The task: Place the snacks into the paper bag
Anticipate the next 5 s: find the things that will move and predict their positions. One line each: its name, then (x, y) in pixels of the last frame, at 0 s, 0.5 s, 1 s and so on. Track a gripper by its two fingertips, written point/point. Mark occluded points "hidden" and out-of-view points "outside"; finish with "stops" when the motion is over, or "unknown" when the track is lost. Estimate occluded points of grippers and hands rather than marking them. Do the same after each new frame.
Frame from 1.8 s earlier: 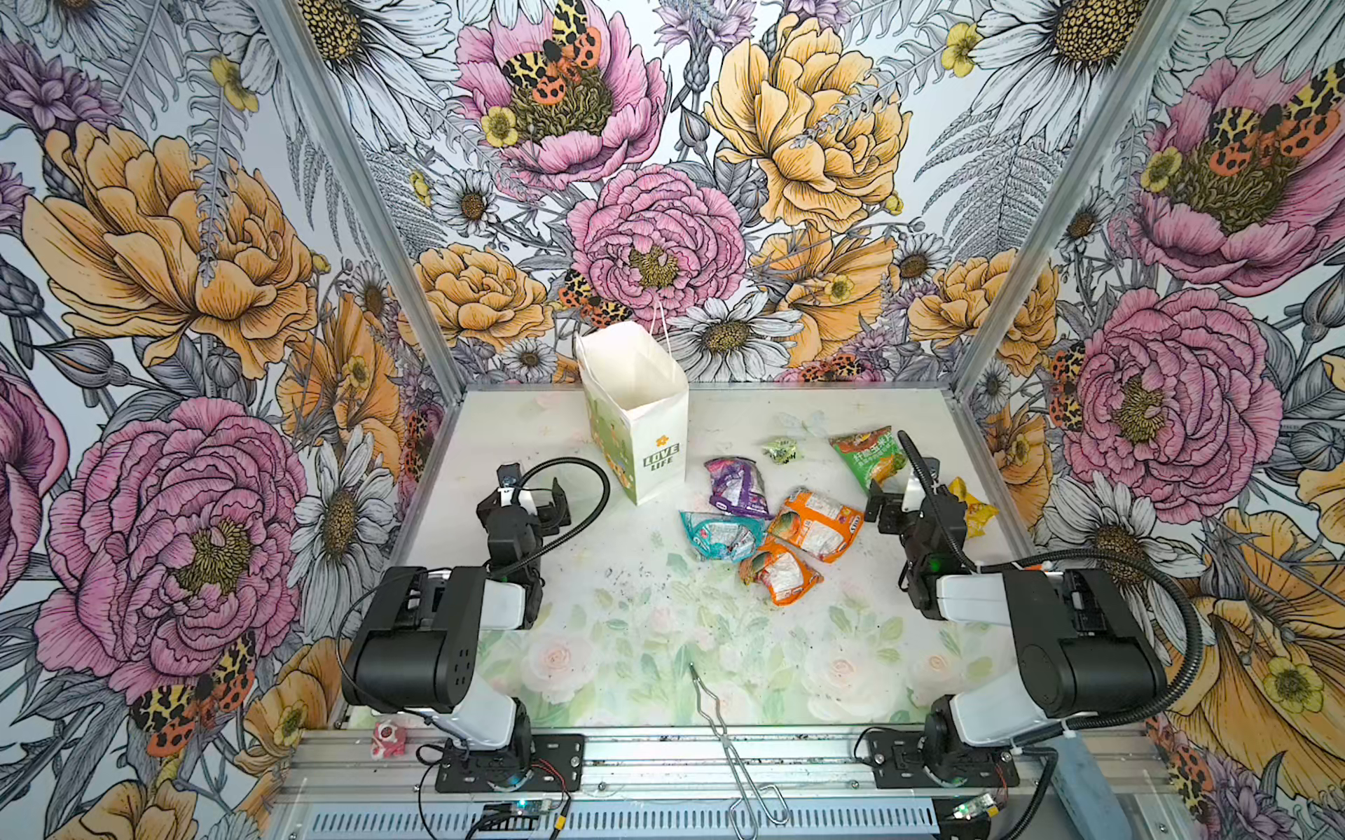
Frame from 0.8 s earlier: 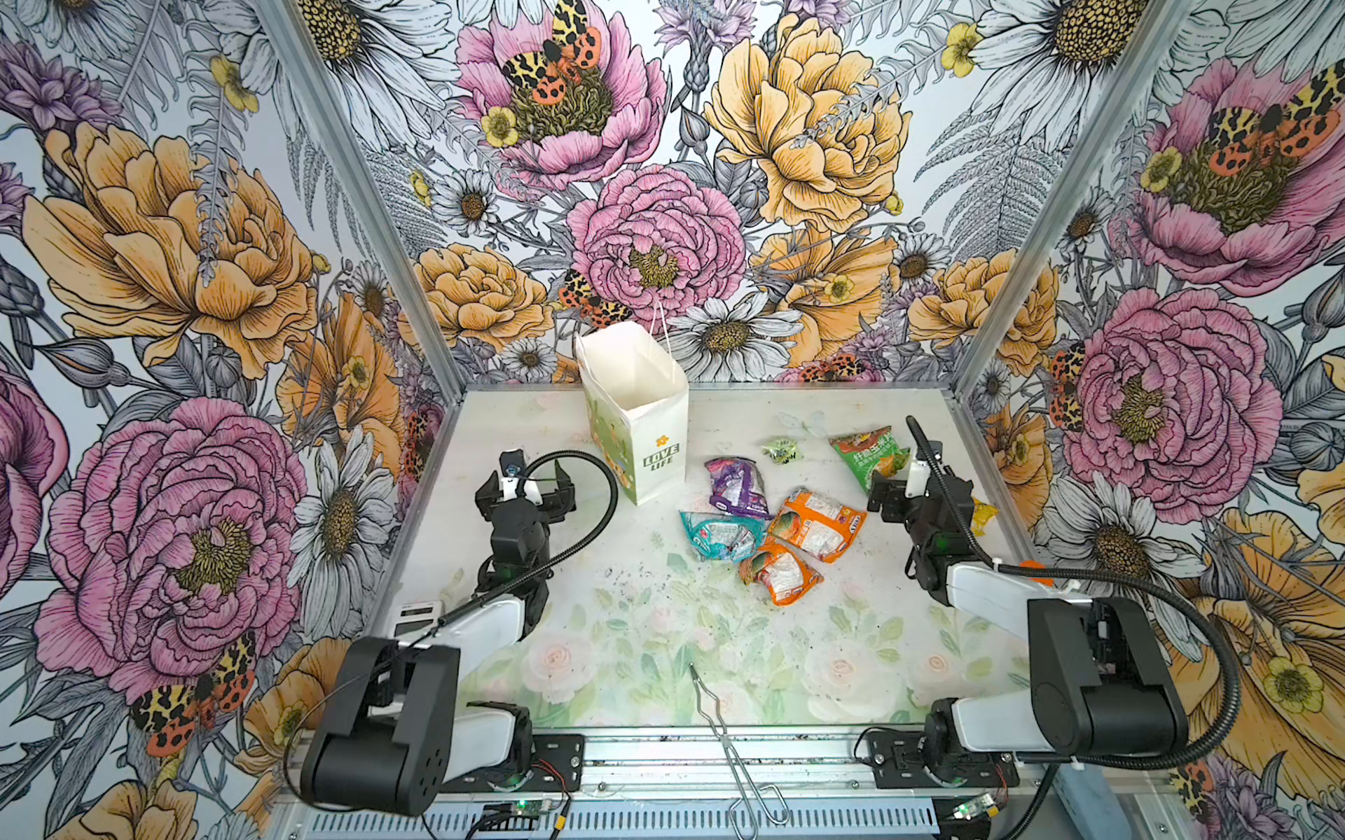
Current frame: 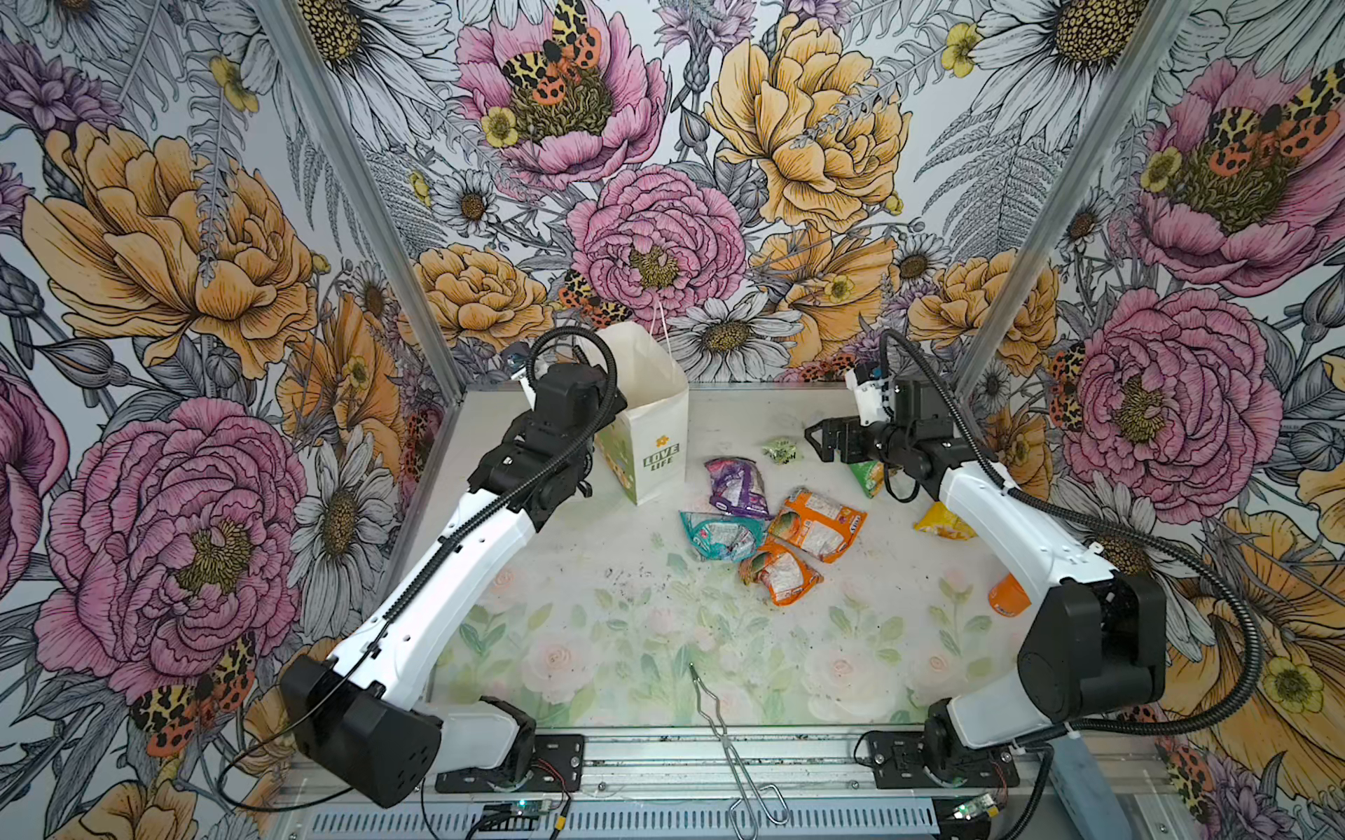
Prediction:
white paper bag: (637, 412) (637, 412) (637, 412) (637, 412) (637, 412) (637, 412) (644, 416) (640, 423) (628, 430) (632, 440) (624, 446)
robot's left gripper: (547, 409)/(599, 375) (583, 409)/(630, 379) (588, 401)/(621, 377) (596, 400)/(617, 386) (602, 398)/(610, 391) (608, 395)/(608, 395) (613, 399)/(613, 398) (596, 404)/(597, 404) (589, 423)/(590, 423) (591, 428)/(591, 428) (579, 437)/(580, 437)
robot's right gripper: (808, 432)/(852, 428) (808, 437)/(851, 433) (808, 439)/(850, 435) (805, 443)/(846, 439) (803, 444)/(843, 439) (801, 444)/(841, 440) (777, 450)/(813, 457) (719, 515)/(764, 514) (723, 532)/(763, 514) (719, 549)/(750, 517) (723, 544)/(738, 524)

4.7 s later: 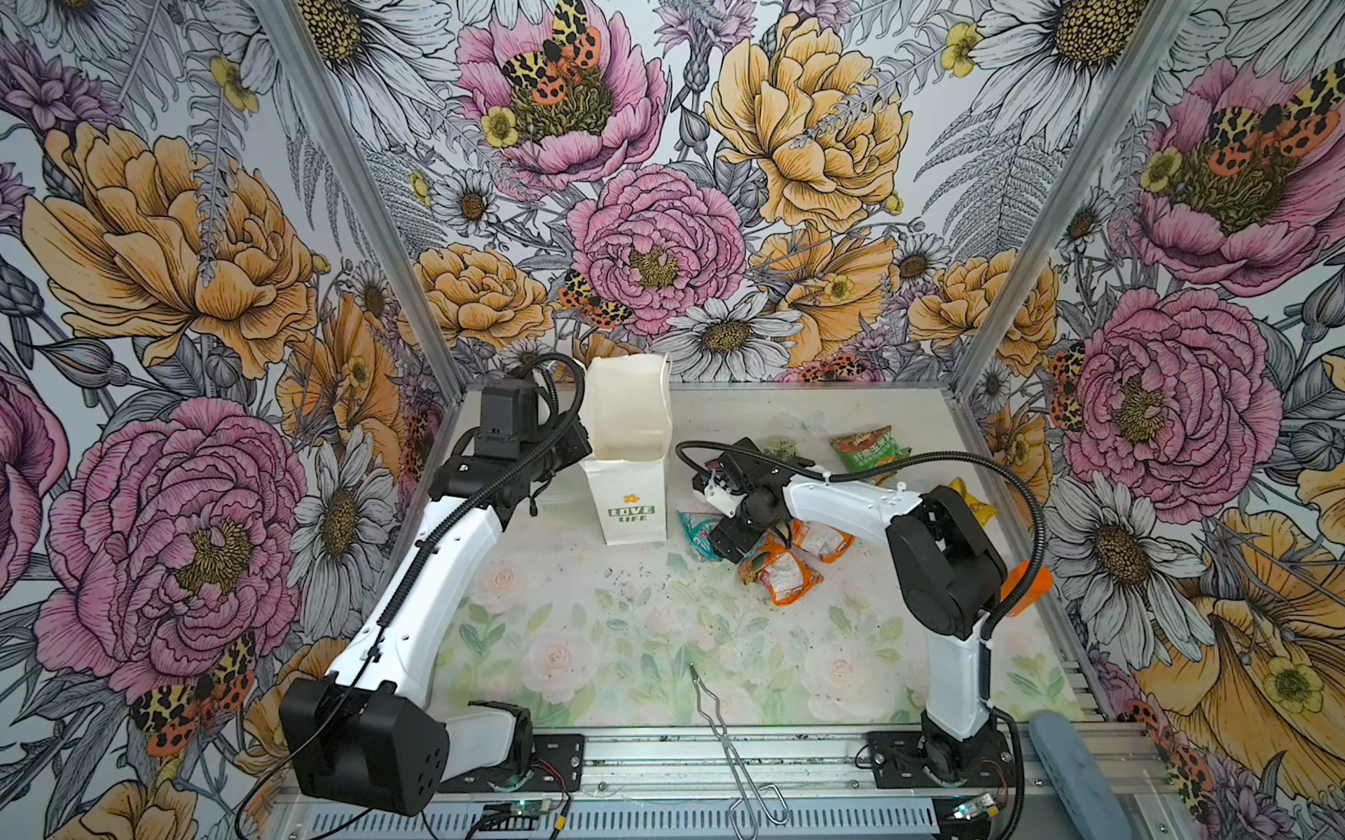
white paper bag: (626, 445) (622, 447) (631, 451) (649, 447) (652, 447) (658, 447) stops
teal snack packet: (719, 535) (717, 533) (719, 514) (746, 418) (693, 340) (661, 366) (664, 378) (664, 386) hidden hidden hidden
robot's left gripper: (585, 433)/(585, 433) (579, 437)/(580, 437) (590, 440)/(591, 439) (609, 435)/(609, 435) (612, 435)/(613, 435) (615, 434)/(616, 433) (621, 432)/(622, 432) stops
robot's right gripper: (719, 552)/(746, 519) (726, 536)/(734, 527) (731, 515)/(737, 508) (753, 423)/(761, 417) (700, 351)/(709, 345) (662, 376)/(671, 375) (668, 385)/(678, 384) (667, 393)/(683, 392) (660, 399)/(683, 394) (713, 460)/(749, 446) (757, 540)/(809, 535)

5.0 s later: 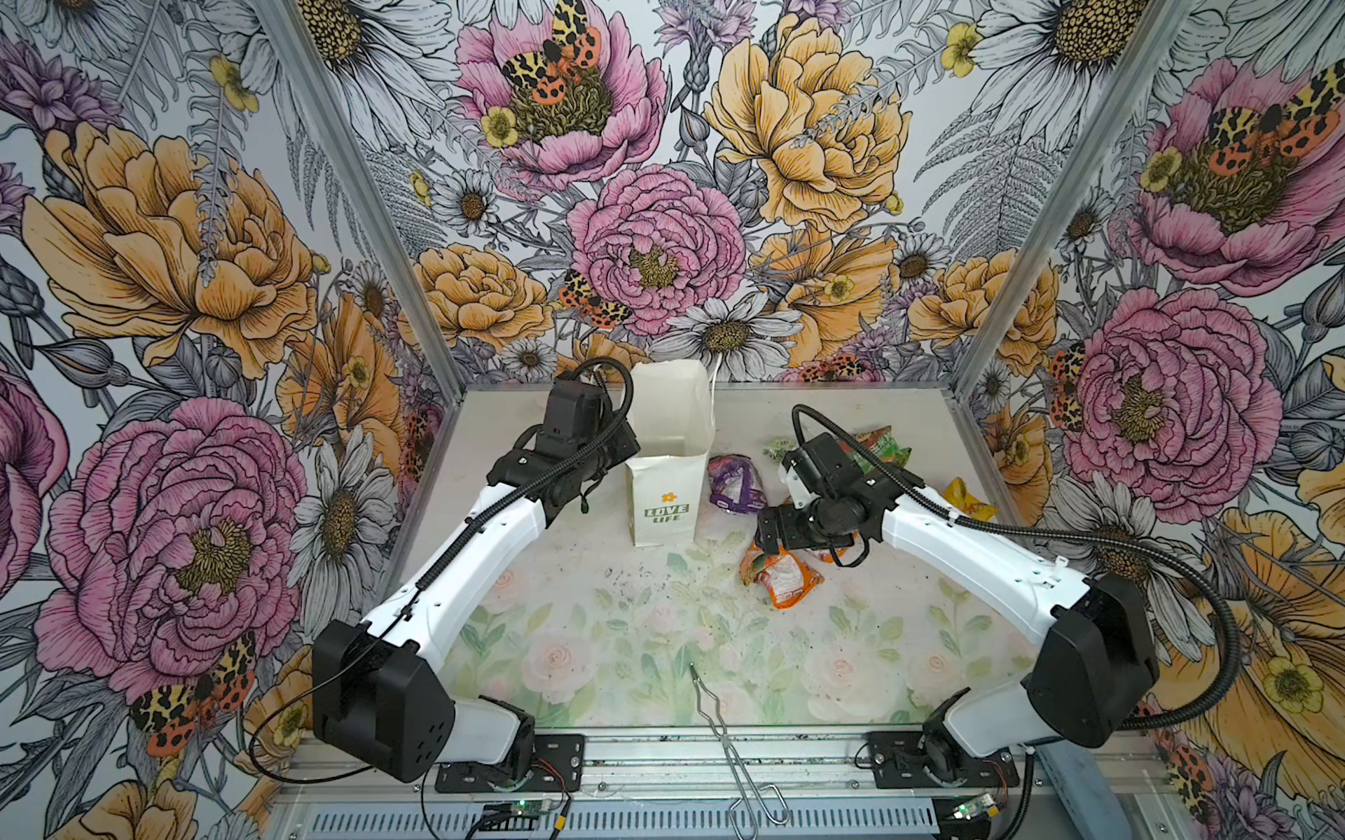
orange snack packet: (780, 569) (780, 569) (776, 575) (771, 566) (765, 493) (747, 386) (720, 357) (698, 374) (677, 391) (666, 445) (664, 447)
robot's right gripper: (757, 542)/(809, 537) (757, 576)/(807, 563) (758, 586)/(796, 571) (765, 576)/(780, 570) (762, 512)/(774, 510) (747, 392)/(756, 391) (680, 354)/(689, 353) (663, 373)/(674, 373) (672, 399)/(683, 398) (665, 400)/(689, 399) (667, 417)/(696, 407)

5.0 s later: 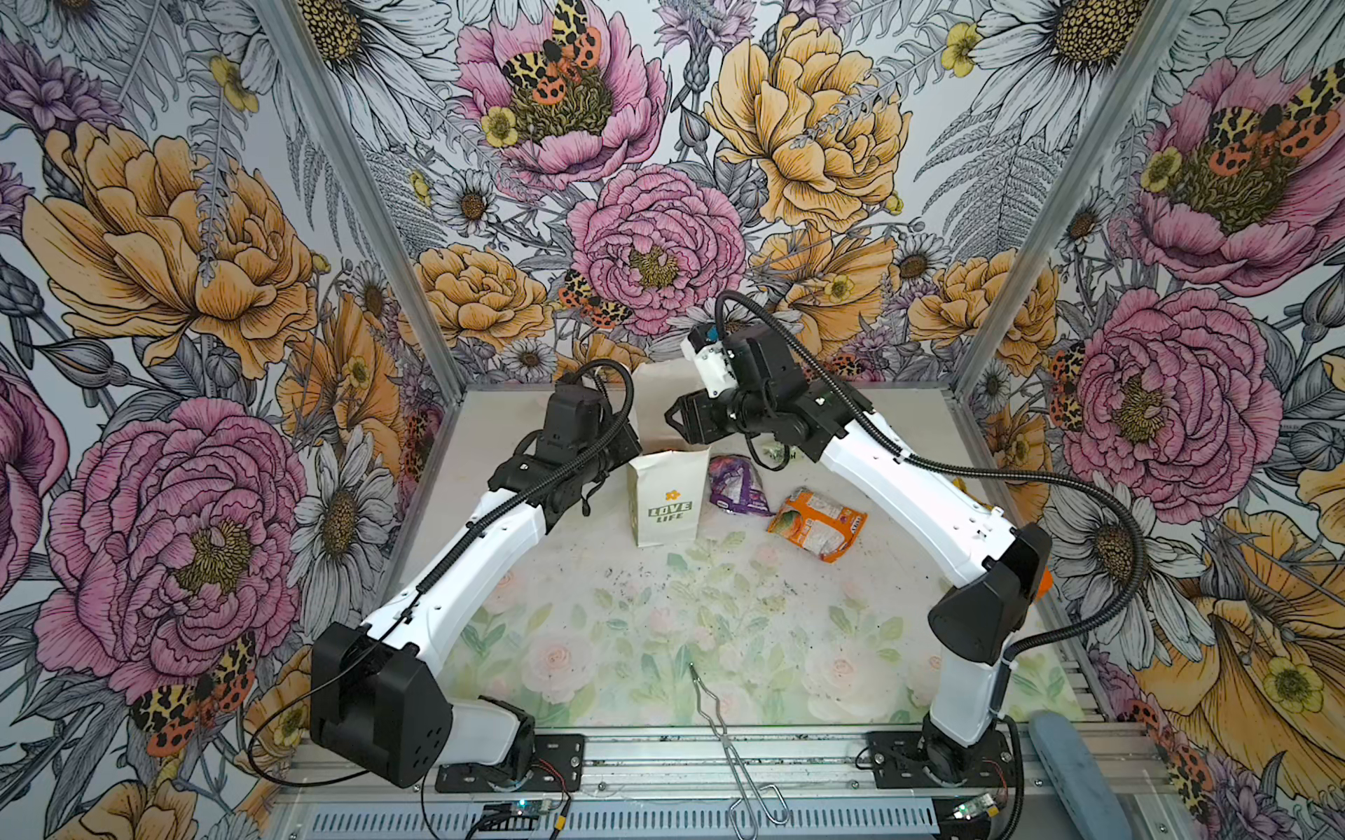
purple snack packet: (736, 485) (736, 485) (736, 485) (736, 485) (736, 485) (736, 486) (736, 487) (737, 485) (738, 485) (758, 453) (772, 394)
robot's right gripper: (667, 417)/(696, 407) (731, 433)/(768, 414) (782, 434)/(834, 430) (755, 465)/(802, 466) (731, 479)/(774, 481) (715, 485)/(760, 482) (712, 497)/(757, 490) (722, 495)/(751, 490) (731, 491)/(744, 490) (751, 463)/(763, 463) (765, 398)/(778, 399)

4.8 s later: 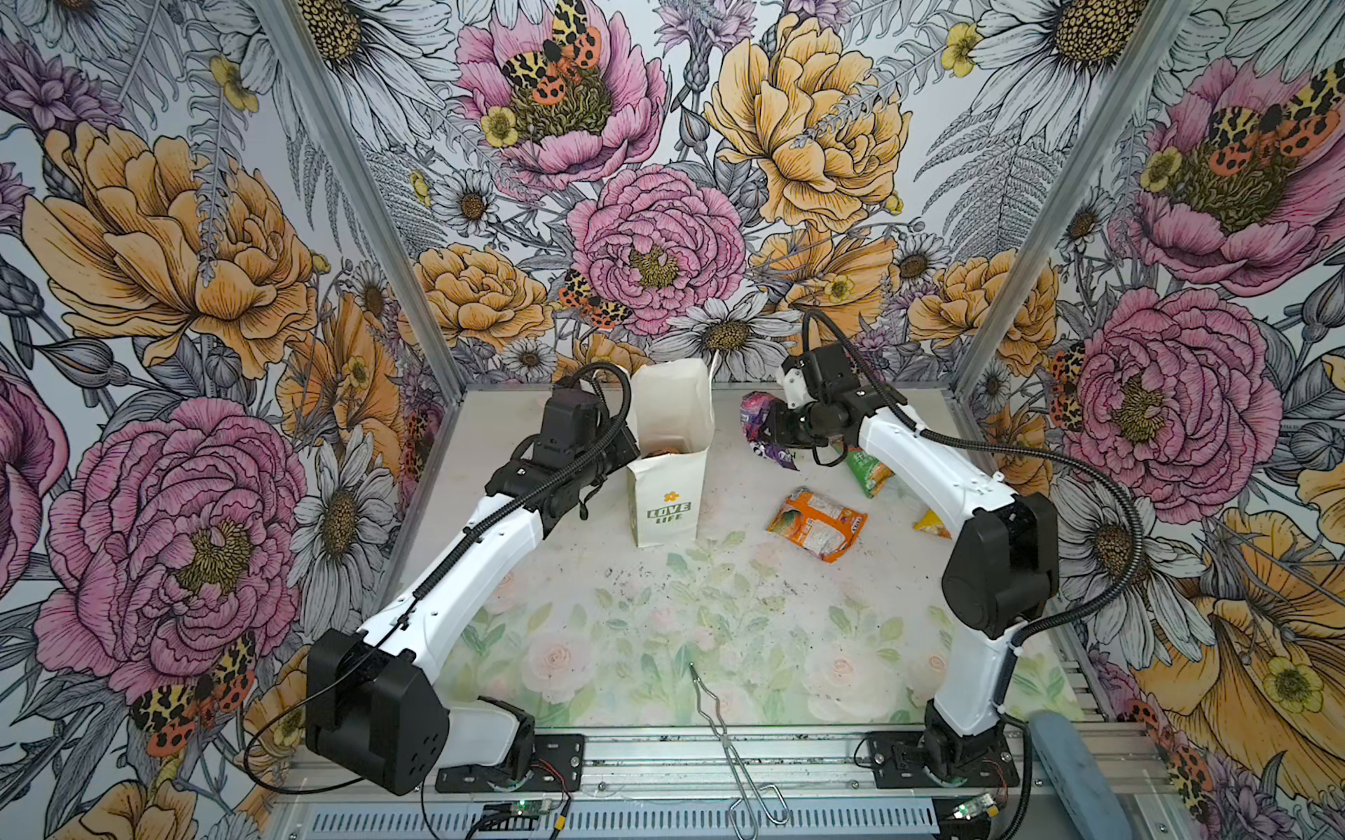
purple snack packet: (767, 428) (780, 342) (743, 359) (707, 376) (670, 393) (665, 406) (659, 420) (656, 434) (656, 447) stops
robot's right gripper: (761, 433)/(773, 434) (768, 344)/(781, 344) (695, 343)/(707, 343) (669, 371)/(682, 372) (662, 396)/(675, 397) (670, 412)/(684, 412) (671, 410)/(687, 410) (664, 408)/(692, 408) (673, 414)/(707, 406) (729, 437)/(769, 423) (773, 471)/(817, 467)

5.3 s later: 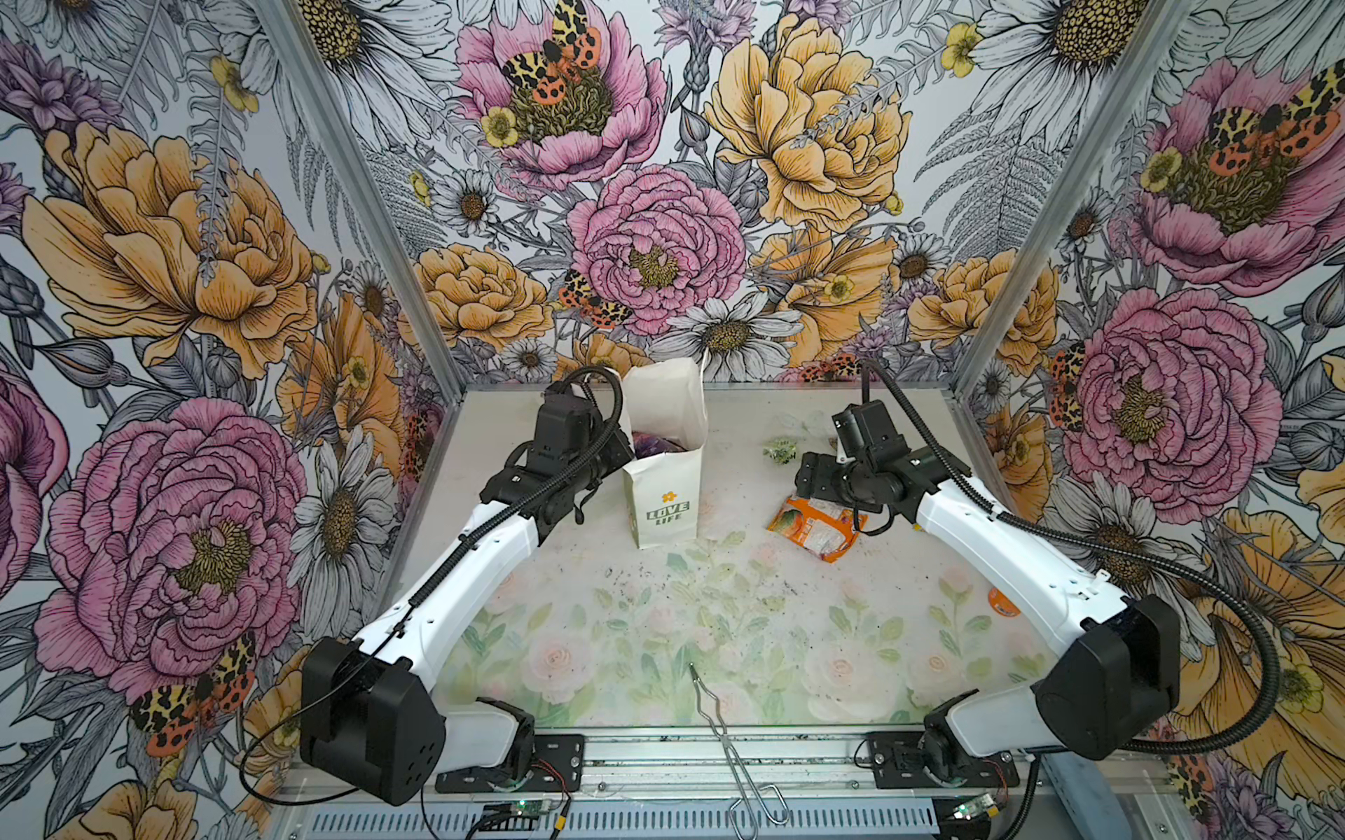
white paper bag: (664, 449) (664, 449) (664, 449) (664, 449) (664, 449) (664, 449) (677, 445) (691, 441) (704, 437) (725, 433) (757, 435)
purple snack packet: (656, 449) (656, 449) (656, 449) (656, 449) (656, 449) (656, 449) (670, 443) (685, 437) (700, 430) hidden hidden
orange snack packet: (815, 523) (815, 523) (813, 525) (811, 520) (809, 515) (807, 510) (813, 485) (818, 460) (824, 435) (857, 357) (845, 334)
robot's left gripper: (625, 438)/(625, 438) (625, 438)/(625, 438) (624, 438)/(625, 438) (624, 438)/(625, 438) (624, 438)/(625, 438) (624, 438)/(625, 438) (625, 438)/(625, 438) (644, 429)/(645, 428) (683, 413)/(684, 412) (711, 405)/(712, 405) (732, 404)/(733, 404)
robot's right gripper: (797, 480)/(844, 490) (801, 503)/(852, 524) (804, 518)/(852, 542) (800, 529)/(849, 549) (802, 529)/(834, 541) (806, 525)/(817, 529) (804, 523)/(815, 526) (807, 469)/(818, 472) (831, 450)/(842, 453) (860, 376)/(871, 380) (845, 350)/(857, 352)

